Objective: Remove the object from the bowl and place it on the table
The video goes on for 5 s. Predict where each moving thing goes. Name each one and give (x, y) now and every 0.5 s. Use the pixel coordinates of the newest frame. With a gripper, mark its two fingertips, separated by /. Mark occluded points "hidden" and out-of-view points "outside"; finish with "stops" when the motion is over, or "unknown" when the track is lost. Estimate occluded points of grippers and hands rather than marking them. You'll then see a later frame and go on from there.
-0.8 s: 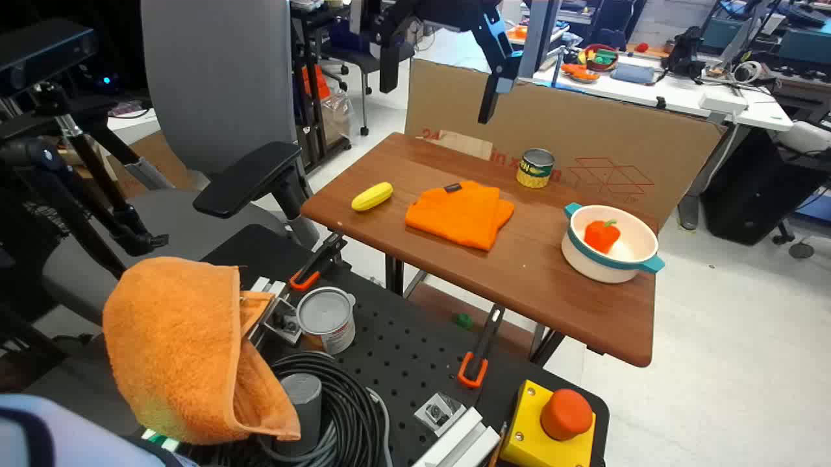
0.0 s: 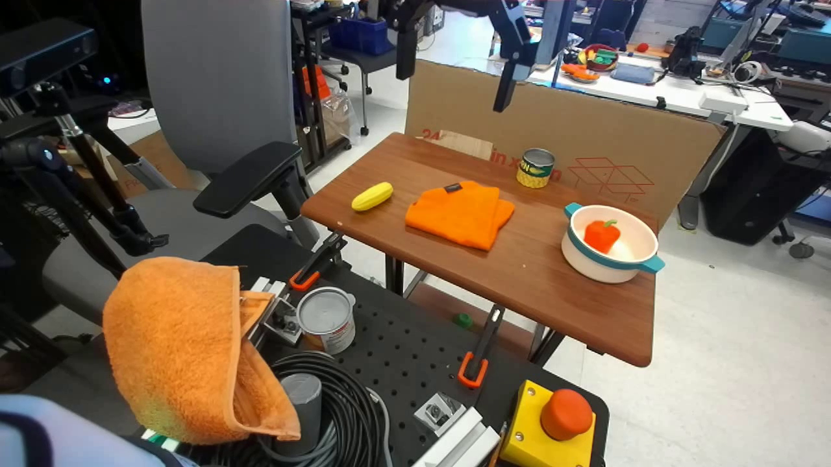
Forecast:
orange-red toy bell pepper: (601, 236) (601, 236) (601, 236) (601, 236) (601, 236) (602, 237) (606, 237) (613, 227) (626, 171) (636, 148) (649, 156)
gripper: (502, 106)/(414, 78) (594, 112)/(520, 84) (627, 173)/(565, 146) (659, 203)/(597, 179) (655, 228)/(596, 205) (647, 243)/(588, 221) (631, 247)/(593, 233) (631, 239)/(601, 228) (647, 174)/(614, 165) (656, 127)/(622, 119) (668, 160)/(638, 151)

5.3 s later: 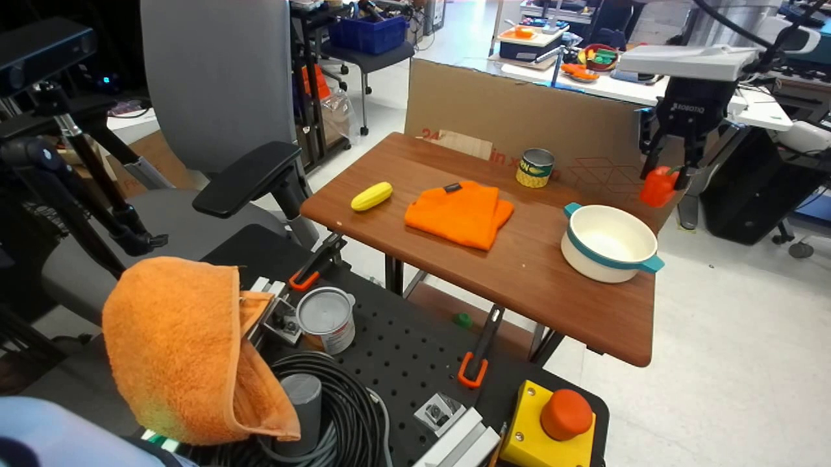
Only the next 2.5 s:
orange-red toy bell pepper: (658, 187) (644, 207) (629, 210) stops
gripper: (678, 190)/(648, 181) (662, 211)/(635, 201) (642, 214)/(618, 204) (638, 214)/(614, 205) (666, 171)/(618, 156) unknown

